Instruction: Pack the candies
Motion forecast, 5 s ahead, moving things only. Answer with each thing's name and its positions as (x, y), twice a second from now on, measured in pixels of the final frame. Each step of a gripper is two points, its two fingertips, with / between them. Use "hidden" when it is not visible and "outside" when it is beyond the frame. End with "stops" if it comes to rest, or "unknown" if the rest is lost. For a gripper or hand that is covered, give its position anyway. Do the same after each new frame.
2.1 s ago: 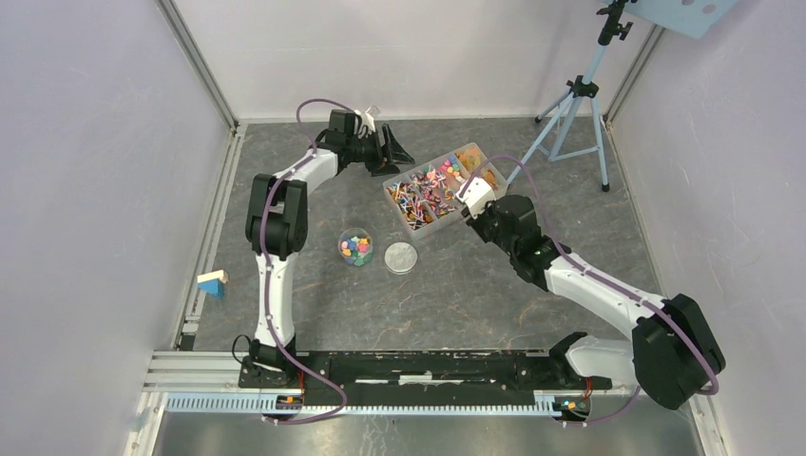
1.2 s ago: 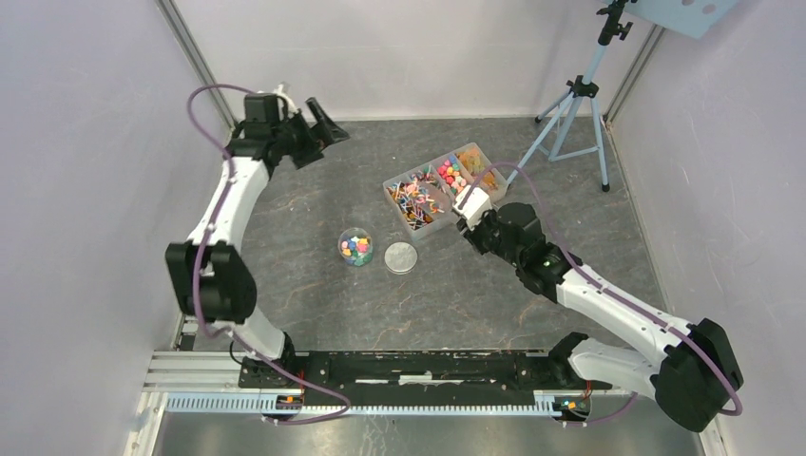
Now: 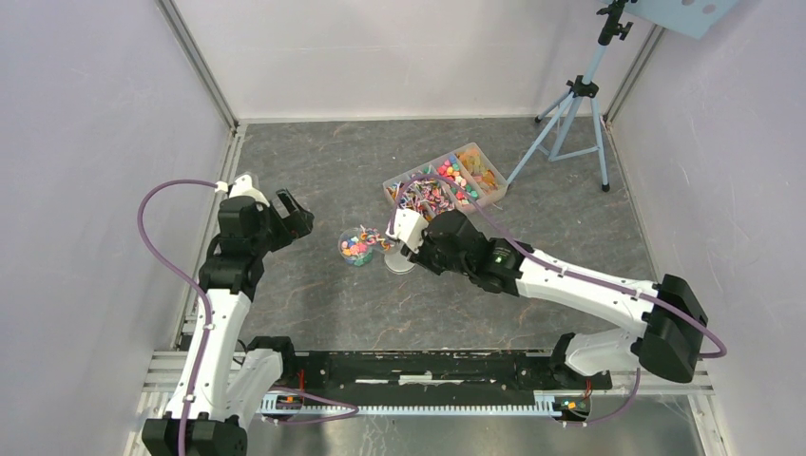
clear plastic scoop: (384, 242) (377, 248) (374, 246) hidden hidden hidden hidden hidden (437, 200) (442, 194) (438, 193)
robot's right gripper: (414, 254)/(417, 246) (406, 256)/(410, 248) (404, 253)/(407, 245) (398, 252)/(401, 244) (395, 248)/(398, 240) (391, 245)/(393, 237) (394, 244)/(397, 236) (417, 241)/(420, 233) (465, 199)/(471, 193) (466, 206)/(471, 199) (458, 207)/(463, 201)

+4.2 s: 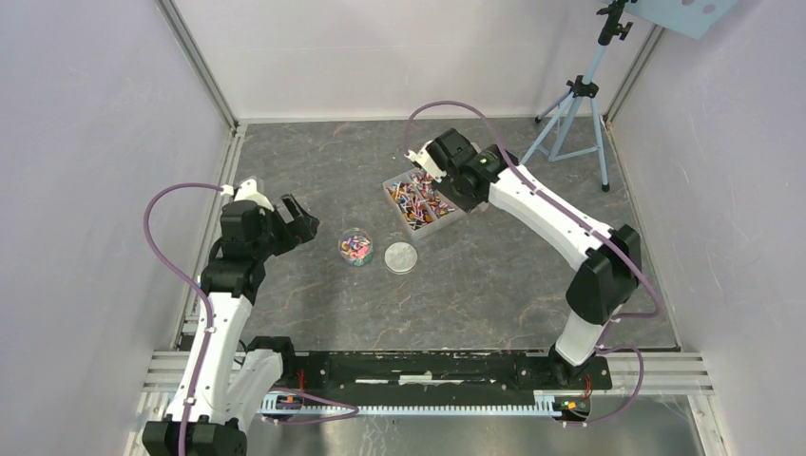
clear plastic scoop: (445, 195) (440, 194) (435, 192) (431, 190) (433, 188) (431, 186) (411, 201) (386, 237) (366, 242) (368, 243) hidden
robot's left gripper: (285, 234)/(316, 220) (285, 233)/(316, 220) (286, 233)/(316, 220) (286, 233)/(316, 221) (286, 233)/(316, 221) (288, 231)/(317, 220) (277, 234)/(309, 220) (259, 238)/(292, 221) stops
robot's right gripper: (468, 203)/(473, 196) (461, 207)/(465, 201) (461, 213)/(466, 207) (458, 216)/(463, 211) (462, 217)/(467, 212) (460, 206)/(466, 201) (440, 219)/(444, 212) (426, 242)/(427, 234) (416, 237)/(415, 229) (409, 236)/(406, 229) (407, 233)/(404, 226)

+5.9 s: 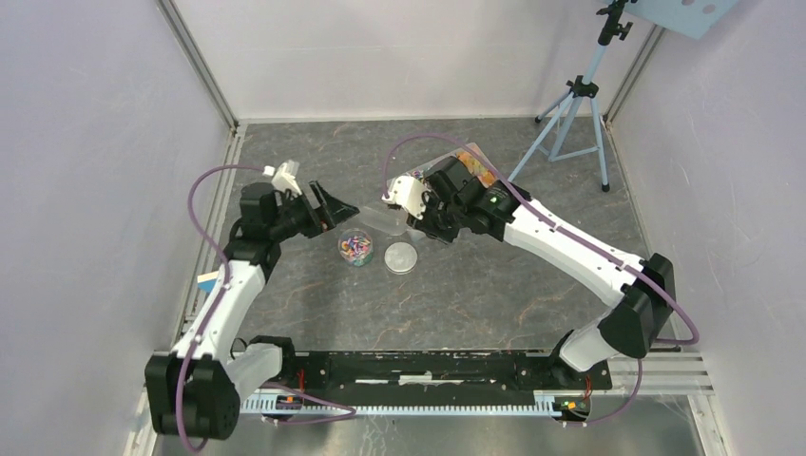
clear plastic scoop: (389, 222) (401, 221) (408, 226) (422, 215) (446, 194) (445, 194) (436, 191) stops
robot's left gripper: (339, 218)/(357, 210) (361, 224)/(376, 219) (373, 230)/(386, 224) (365, 223)/(387, 214) (365, 190)/(389, 181) (385, 165)/(402, 159) (391, 169)/(405, 166) (398, 175)/(410, 172) (400, 174)/(413, 170) stops
robot's right gripper: (428, 233)/(431, 225) (437, 235)/(440, 227) (436, 232)/(440, 224) (444, 220)/(448, 213) (465, 198)/(470, 192) (462, 198)/(468, 191) (452, 190)/(457, 184) (453, 195)/(458, 188) (461, 194)/(466, 188) (459, 187)/(464, 180) (454, 199)/(459, 193)

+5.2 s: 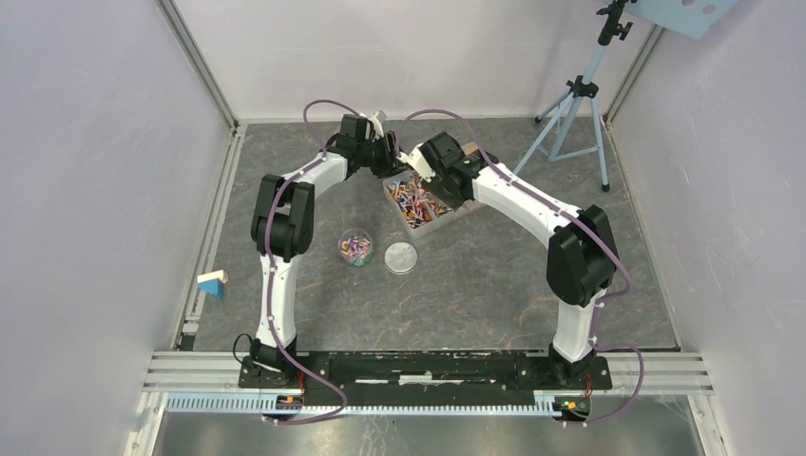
clear plastic scoop: (436, 193) (437, 193) (441, 193) (437, 193) (435, 194) (433, 192) (432, 191) (431, 190) (430, 189) (434, 190) (451, 184)
robot's right gripper: (455, 201)/(460, 195) (453, 200)/(458, 195) (463, 201)/(468, 195) (464, 200)/(469, 194) (459, 203)/(463, 197) (460, 207)/(466, 201) (457, 204)/(462, 199) (463, 214)/(468, 209) (466, 217)/(471, 211) (470, 221)/(475, 216) (480, 216)/(486, 211)

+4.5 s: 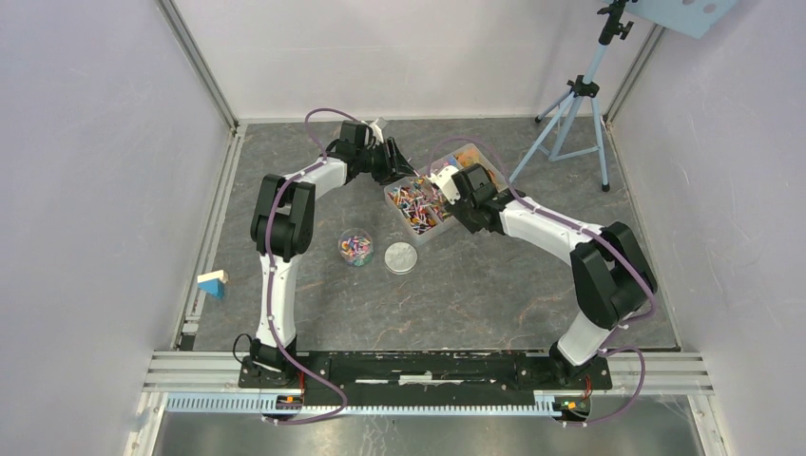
clear plastic scoop: (435, 190) (452, 184) (454, 183) (426, 185) (400, 226) (371, 241) (368, 241) (368, 243) (368, 244) (430, 212) (490, 242)
robot's left gripper: (408, 179)/(418, 174) (407, 180)/(418, 174) (401, 172)/(416, 164) (345, 168)/(367, 154) (313, 220)/(335, 200) (289, 240)/(311, 217) (294, 238)/(315, 216) (297, 237)/(318, 215) (297, 237)/(318, 215) (309, 230)/(327, 211) (332, 224)/(356, 215)
robot's right gripper: (470, 221)/(475, 216) (481, 216)/(487, 211) (486, 215)/(492, 210) (465, 212)/(470, 205) (426, 221)/(427, 212) (412, 232)/(411, 224) (411, 238)/(408, 230) (408, 231)/(404, 224) (405, 228)/(401, 221) (469, 237)/(472, 230) (514, 274)/(521, 271)

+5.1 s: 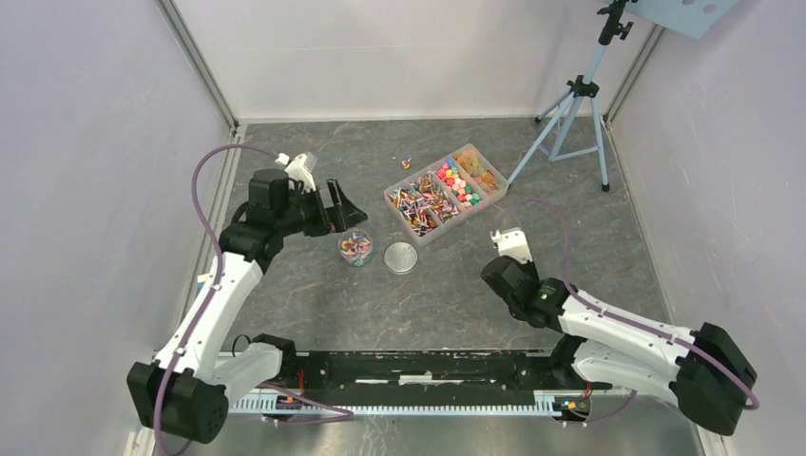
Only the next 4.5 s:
clear plastic scoop: (506, 252) (535, 244) (541, 236) stops
round silver jar lid: (401, 258) (401, 258) (401, 258) (401, 258) (401, 258) (401, 258) (401, 258) (397, 248) (381, 231) (358, 236)
robot's left gripper: (337, 218)/(364, 214) (364, 238)/(397, 244) (365, 230)/(400, 237) (381, 233)/(415, 243) (390, 245)/(420, 259) (388, 244)/(417, 259) (390, 249)/(417, 262) (392, 235)/(420, 248) (354, 213)/(385, 221) (341, 224)/(372, 229)
robot's right gripper: (518, 277)/(525, 275) (528, 271)/(535, 272) (532, 266)/(546, 269) (518, 249)/(555, 249) (515, 247)/(552, 241) (515, 248)/(552, 238) (513, 248)/(550, 237) (507, 251)/(542, 239) (504, 253)/(538, 241) (501, 255)/(534, 242)

